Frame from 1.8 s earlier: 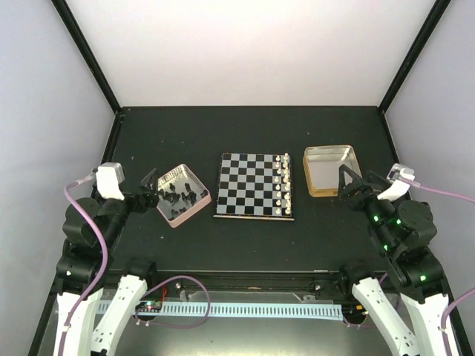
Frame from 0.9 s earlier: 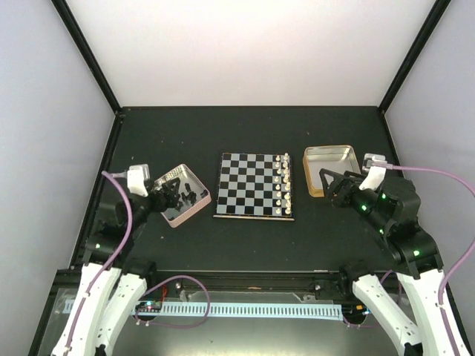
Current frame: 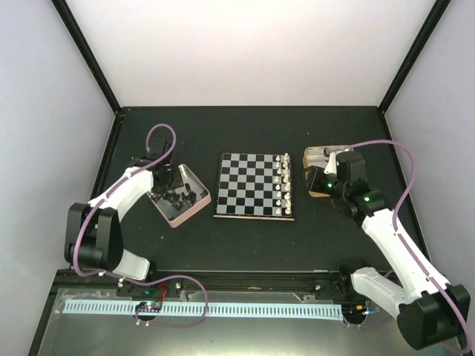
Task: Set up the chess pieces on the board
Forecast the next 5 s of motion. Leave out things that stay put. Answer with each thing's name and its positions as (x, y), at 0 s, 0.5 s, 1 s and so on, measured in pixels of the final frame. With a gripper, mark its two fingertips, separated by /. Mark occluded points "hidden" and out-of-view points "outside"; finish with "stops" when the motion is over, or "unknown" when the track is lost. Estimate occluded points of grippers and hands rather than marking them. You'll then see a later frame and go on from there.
left gripper: (178, 185)/(168, 191) (176, 187)/(168, 190) (174, 183)/(168, 186) (203, 174)/(198, 177) (226, 184)/(222, 186) (227, 188)/(222, 189) (227, 190)/(222, 192) (228, 190)/(221, 191) (193, 185)/(185, 188) (189, 189)/(182, 192) (187, 194)/(181, 196)

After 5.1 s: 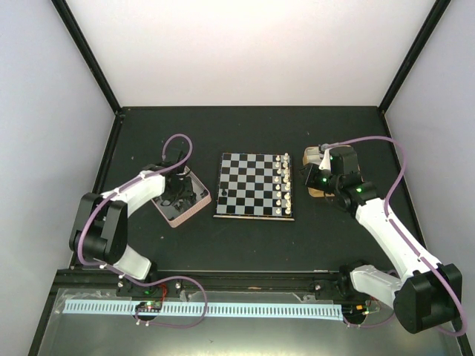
left gripper: (186, 195)/(181, 197) (188, 188)/(183, 190) (192, 178)/(188, 179) (218, 175)/(213, 177) (226, 181)/(221, 183) (226, 182)/(222, 184) (226, 182)/(222, 184) (226, 182)/(222, 184) (227, 182)/(221, 184) (228, 181)/(221, 183) (219, 178)/(213, 180)

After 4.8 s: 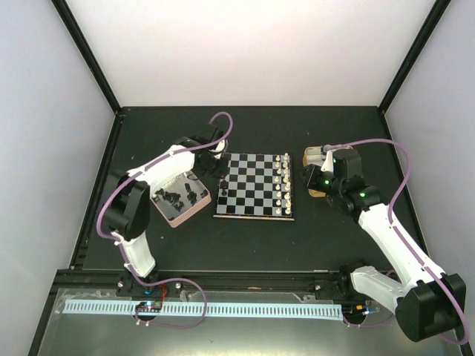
black chess piece: (188, 188) hidden hidden hidden hidden hidden (246, 180) (249, 181) (248, 179) (246, 176) hidden
left gripper: (226, 176)/(219, 178) (210, 181)/(204, 184) (195, 186)/(188, 189) (191, 187)/(185, 190) (190, 179)/(186, 182) (211, 173)/(208, 178) (247, 177)/(246, 184) (250, 179)/(249, 185) (239, 180)/(237, 189) (208, 183)/(203, 197) (193, 176)/(192, 193)
right gripper: (301, 171)/(304, 182) (302, 171)/(305, 182) (302, 171)/(305, 182) (302, 171)/(305, 182) (295, 170)/(298, 181) (275, 169)/(277, 177) (250, 168)/(251, 174) (247, 177)/(247, 182) (246, 176)/(247, 180) (241, 177)/(242, 182) (225, 194)/(229, 199)

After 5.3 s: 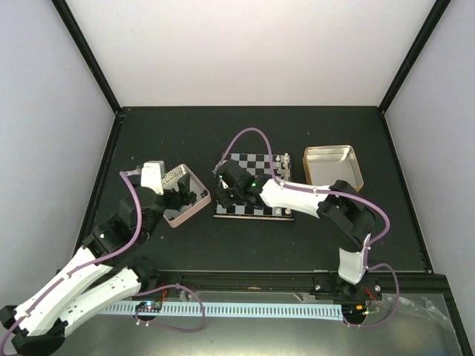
black chess piece: (192, 195) (192, 195) (192, 195) hidden (192, 195) hidden hidden hidden hidden hidden (209, 165)
left gripper: (189, 173)/(189, 191) (184, 171)/(186, 188) (184, 171)/(186, 188) (192, 174)/(194, 193) (197, 183)/(192, 194) (197, 189)/(189, 194) (194, 193)/(187, 197) (191, 192)/(186, 194) (191, 189)/(186, 191) (193, 183)/(189, 186) (208, 164)/(206, 169)
right gripper: (220, 198)/(224, 202) (220, 199)/(225, 202) (219, 199)/(225, 203) (219, 195)/(224, 201) (236, 193)/(240, 201) (244, 195)/(248, 204) (245, 195)/(249, 205) (244, 195)/(248, 205) (244, 195)/(248, 205) (243, 192)/(247, 201) (234, 175)/(239, 183)

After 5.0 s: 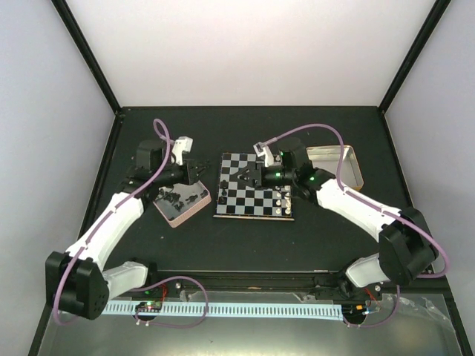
black chess piece: (209, 165) (228, 172) (231, 175) (232, 176) (229, 175) (231, 167) (240, 156) hidden hidden hidden hidden
left gripper: (209, 162)/(207, 168) (229, 170)/(227, 176) (231, 174)/(229, 178) (233, 177)/(232, 180) (231, 177)/(230, 181) (220, 171)/(220, 182) (206, 171)/(204, 182) (200, 174)/(198, 188) (198, 178)/(197, 193) stops
right gripper: (234, 174)/(238, 182) (226, 163)/(228, 167) (228, 167)/(229, 170) (230, 171)/(231, 175) (226, 171)/(227, 175) (230, 164)/(230, 169) (238, 157)/(239, 162) (232, 163)/(235, 167) (223, 162)/(228, 165) stops

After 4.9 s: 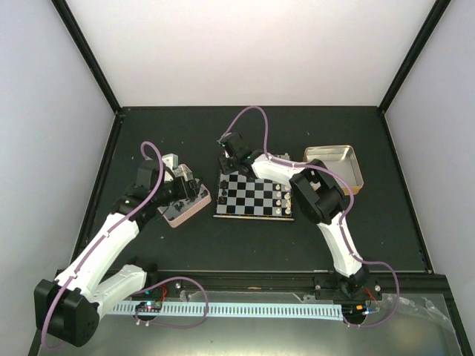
black chess piece: hidden hidden hidden hidden hidden (175, 197) (175, 197) hidden (203, 182) (212, 181) (215, 180)
left gripper: (198, 179)/(197, 194) (199, 182)/(196, 195) (192, 187)/(186, 197) (188, 189)/(181, 196) (184, 191)/(176, 195) (181, 194)/(173, 196) (178, 196)/(173, 197) (179, 188)/(174, 190) (198, 181)/(195, 186) (211, 179)/(210, 184) (212, 180)/(212, 185)
right gripper: (223, 161)/(229, 165) (225, 161)/(230, 166) (233, 168)/(237, 175) (235, 172)/(239, 180) (238, 176)/(241, 184) (239, 179)/(243, 187) (239, 179)/(243, 187) (234, 178)/(238, 186) (221, 172)/(225, 180) (216, 174)/(219, 180) (215, 176)/(217, 180)

